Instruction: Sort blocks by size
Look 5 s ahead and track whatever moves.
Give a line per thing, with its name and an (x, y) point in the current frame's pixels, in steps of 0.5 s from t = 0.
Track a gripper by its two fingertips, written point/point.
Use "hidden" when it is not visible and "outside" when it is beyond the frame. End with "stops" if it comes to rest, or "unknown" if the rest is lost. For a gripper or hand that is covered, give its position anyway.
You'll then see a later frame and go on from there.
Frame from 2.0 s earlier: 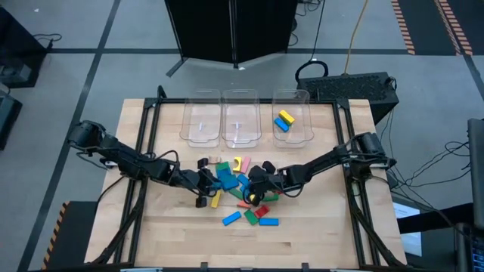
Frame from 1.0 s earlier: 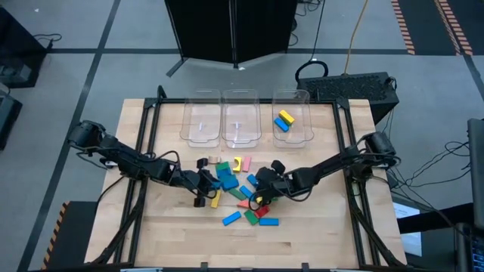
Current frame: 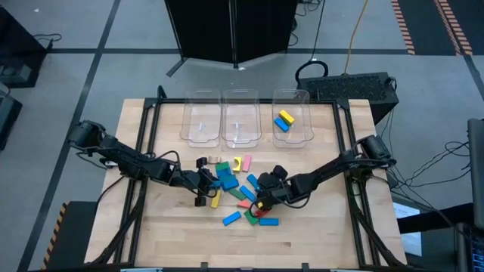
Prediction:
long blue block: (254, 182) (254, 182) (255, 182) (256, 173) (273, 138) (279, 128) (281, 124) stops
robot's right gripper: (255, 189)/(261, 180) (257, 189)/(262, 181) (259, 187)/(262, 182) (258, 177)/(261, 172) (275, 143)/(279, 139) (293, 128)/(297, 124) (289, 129)/(293, 126) (282, 130)/(286, 127) (283, 128)/(287, 125) (284, 129)/(288, 126) (286, 123)/(290, 120)

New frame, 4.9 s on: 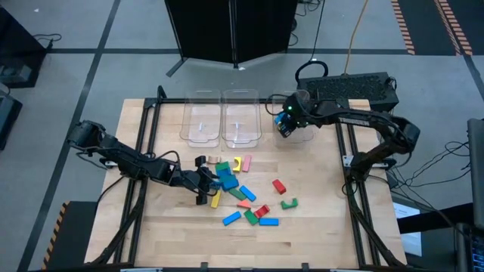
robot's right gripper: (286, 123)/(290, 120) (285, 123)/(289, 120) (283, 127)/(288, 123) (283, 122)/(291, 116) (282, 132)/(288, 125) (276, 170)/(280, 160) (271, 213)/(271, 201) (272, 225)/(271, 212) (271, 227)/(270, 215) (271, 224)/(271, 218) (273, 222)/(273, 217)

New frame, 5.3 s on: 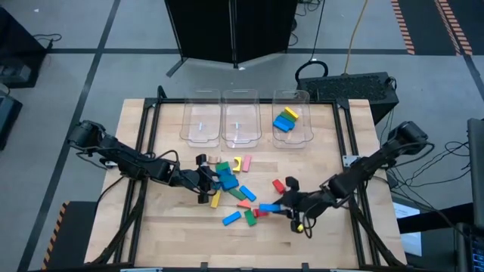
long blue block: (269, 208) (273, 178) (279, 147) (284, 127) (285, 124) (285, 122) stops
robot's right gripper: (273, 211)/(273, 205) (276, 180)/(277, 175) (281, 150)/(283, 146) (287, 127)/(290, 124) (290, 123)/(293, 121) (287, 123)/(291, 121) (286, 121)/(291, 117) (284, 119)/(289, 115) (279, 132)/(283, 126) (272, 159)/(274, 152) (265, 173)/(266, 165)

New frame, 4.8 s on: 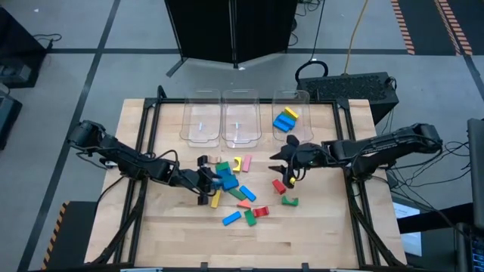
pink block: (246, 164) (246, 164) (246, 164) (246, 164) (246, 164) hidden hidden (255, 181) stops
robot's left gripper: (223, 178)/(223, 185) (222, 176)/(223, 183) (221, 176)/(222, 182) (219, 176)/(220, 182) (218, 177)/(219, 183) (220, 186)/(220, 192) (232, 197)/(231, 204) (234, 216)/(232, 226) (229, 211)/(229, 227) (232, 212)/(233, 228) (232, 211)/(233, 221)
robot's right gripper: (269, 167)/(270, 159) (259, 181)/(259, 173) (252, 183)/(251, 175) (246, 174)/(246, 166) (244, 167)/(244, 163) (249, 179)/(250, 176) (257, 183)/(257, 180) (261, 182)/(261, 179) stops

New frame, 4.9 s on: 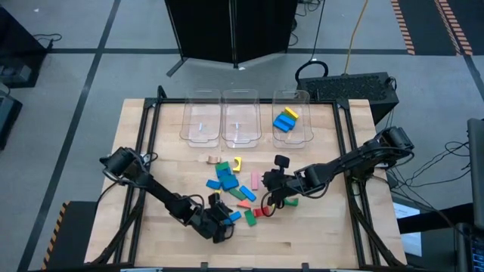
long blue block: (231, 218) (232, 215) (233, 203) (238, 196) (245, 192) (249, 190) (250, 188) (250, 188) (252, 180) (264, 156) (278, 128)
robot's left gripper: (232, 211)/(234, 223) (231, 212)/(232, 217) (233, 200)/(234, 205) (239, 196)/(240, 201) (245, 189)/(246, 194) (249, 187)/(249, 191) (250, 187)/(250, 191) (250, 187)/(250, 192) (245, 183)/(245, 190) (231, 173)/(232, 182) (222, 177)/(224, 185)
robot's right gripper: (262, 180)/(263, 177) (262, 180)/(263, 177) (259, 185)/(260, 182) (258, 196)/(257, 192) (255, 198)/(253, 187) (253, 193)/(251, 183) (252, 188)/(251, 184) (252, 187)/(252, 184) (254, 181)/(254, 178) (265, 153)/(265, 151) (278, 127)/(279, 124)

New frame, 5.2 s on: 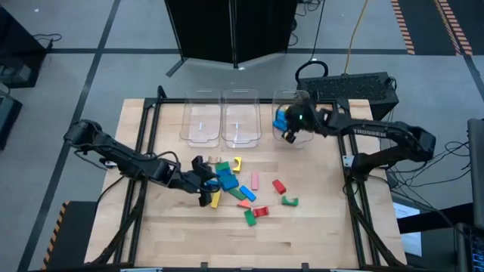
robot's left gripper: (219, 177)/(221, 185) (221, 177)/(223, 186) (222, 178)/(223, 186) (222, 179)/(224, 188) (223, 180)/(224, 189) (233, 182)/(232, 191) (235, 185)/(233, 193) (238, 188)/(235, 196) (239, 193)/(236, 201) (239, 192)/(236, 200) (241, 188)/(239, 196)
robot's right gripper: (285, 119)/(287, 117) (288, 116)/(290, 114) (289, 116)/(291, 115) (288, 117)/(291, 114) (287, 111)/(290, 107) (277, 124)/(279, 119) (274, 151)/(274, 145) (274, 158)/(274, 152) stops

